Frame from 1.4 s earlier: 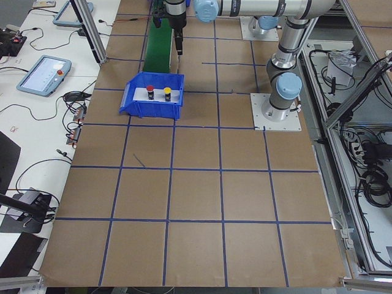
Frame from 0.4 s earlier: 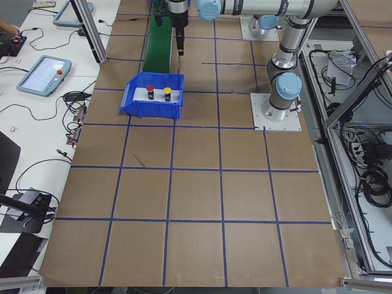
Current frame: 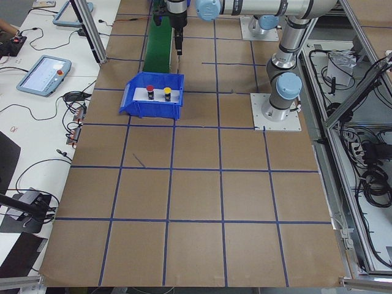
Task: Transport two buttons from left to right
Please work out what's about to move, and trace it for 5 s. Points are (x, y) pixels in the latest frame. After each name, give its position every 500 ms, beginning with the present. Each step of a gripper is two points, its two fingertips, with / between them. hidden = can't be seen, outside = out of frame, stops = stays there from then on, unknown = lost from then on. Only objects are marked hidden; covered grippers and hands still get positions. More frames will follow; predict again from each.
yellow push button: (167, 94) (167, 94) (167, 94) (167, 94) (167, 94) (165, 92) (163, 90) (160, 80) (156, 65) (153, 59) (154, 62)
robot's left gripper: (177, 57)/(178, 45) (163, 76)/(165, 64) (162, 90)/(164, 78) (163, 96)/(164, 83) (166, 98)/(167, 86) (167, 98)/(168, 88) (164, 94)/(165, 89) (156, 79)/(156, 73) (155, 57)/(155, 51) (152, 59)/(152, 53) (153, 64)/(153, 59)

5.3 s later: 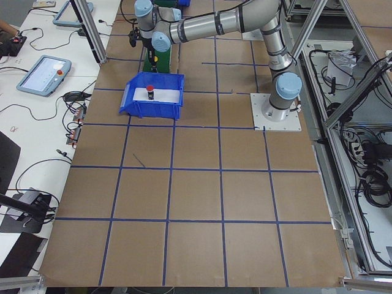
robot's left gripper: (153, 65)/(153, 60) (154, 67)/(154, 57) (152, 60)/(152, 48) (150, 70)/(151, 57) (158, 79)/(159, 66) (160, 82)/(162, 69) (154, 85)/(154, 72) (145, 92)/(145, 79) (149, 97)/(149, 85) (150, 97)/(151, 88) (149, 94)/(149, 88)

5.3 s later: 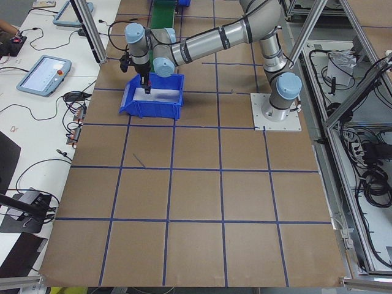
red push button: (147, 87) (150, 77) (153, 67) (155, 57) (156, 62) (156, 64) (157, 64) (157, 63) (157, 61) stops
robot's left gripper: (147, 90)/(148, 85) (150, 75)/(151, 69) (155, 57)/(155, 51) (156, 59)/(156, 54) (156, 64)/(157, 59) (156, 65)/(157, 59) (154, 62)/(155, 51) (166, 54)/(166, 42) (189, 48)/(188, 36) (186, 50)/(185, 37) (186, 54)/(185, 41)
robot's right gripper: outside outside outside outside outside outside outside (169, 1)/outside (168, 4)/(157, 1) (167, 7)/(155, 5) (167, 7)/(155, 5)

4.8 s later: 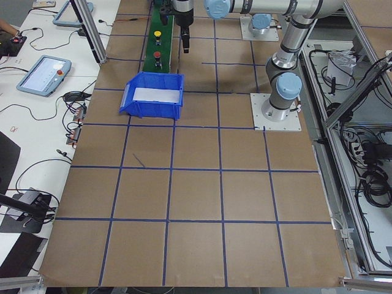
yellow push button: (158, 38) (158, 37) (158, 36) (158, 34) (159, 33) (159, 31) (159, 30) (159, 28) (159, 27) stops
red push button: (157, 59) (158, 58) (158, 56) (158, 54) (158, 53) (158, 52) (158, 50) (159, 48) (159, 47) stops

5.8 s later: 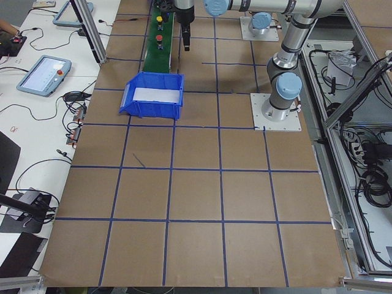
yellow push button: (160, 23) (160, 22) (160, 20) (160, 19) (160, 18) (160, 17) (160, 15) (161, 14) (161, 13) hidden hidden
red push button: (159, 42) (159, 41) (160, 39) (160, 37) (160, 36) (160, 35) (160, 34) (161, 33) (161, 31) stops
robot's right gripper: (173, 14)/(160, 13) (172, 15)/(159, 14) (170, 14)/(158, 12) (170, 16)/(158, 14) (170, 16)/(158, 14) (171, 16)/(159, 15) (171, 17)/(159, 16) (171, 18)/(159, 16) (170, 18)/(159, 16) (167, 17)/(162, 17) (164, 1)/outside

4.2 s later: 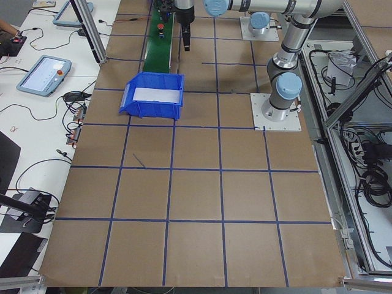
red push button: (161, 31) (161, 29) (161, 28) (162, 27) (162, 25) (162, 24) (162, 23) (162, 21) (162, 20) stops
robot's right gripper: (169, 18)/(160, 17) (166, 15)/(161, 14) outside outside outside outside outside outside outside outside (173, 4)/(160, 4)

